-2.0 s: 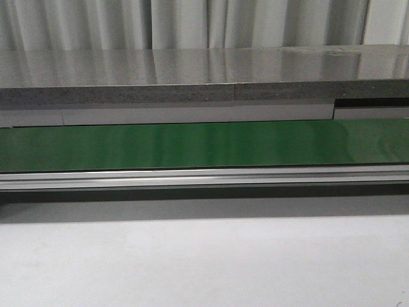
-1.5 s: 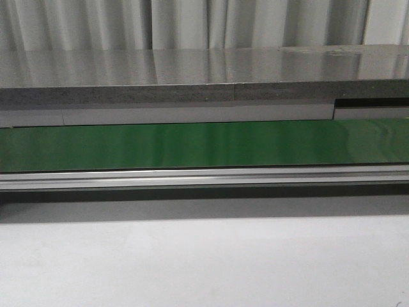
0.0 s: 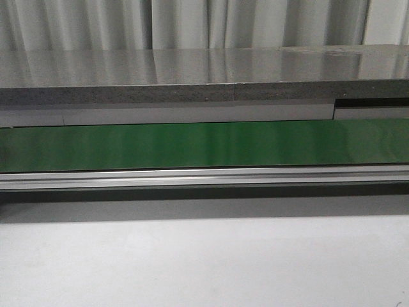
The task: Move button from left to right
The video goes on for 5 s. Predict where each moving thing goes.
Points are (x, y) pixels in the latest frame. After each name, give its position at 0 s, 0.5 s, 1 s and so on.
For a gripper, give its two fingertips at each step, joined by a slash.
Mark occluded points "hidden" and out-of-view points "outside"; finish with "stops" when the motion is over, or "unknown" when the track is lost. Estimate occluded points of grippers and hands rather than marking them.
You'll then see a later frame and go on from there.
black push button with yellow cap: hidden hidden (21, 142) (38, 142) (67, 142) (98, 141) (130, 140) (160, 139) (191, 139) (222, 138) (252, 137)

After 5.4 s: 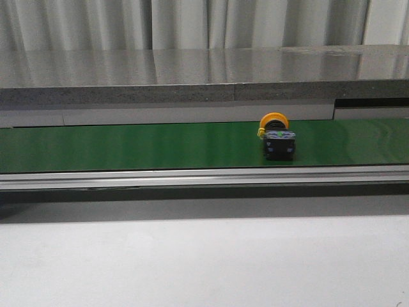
black push button with yellow cap: (277, 137) (310, 136) (341, 135) (342, 129) hidden hidden hidden hidden hidden hidden hidden
robot's right gripper: outside (347, 83)/(393, 86) (318, 133)/(358, 134) (331, 135)/(357, 135) outside outside outside outside outside outside outside

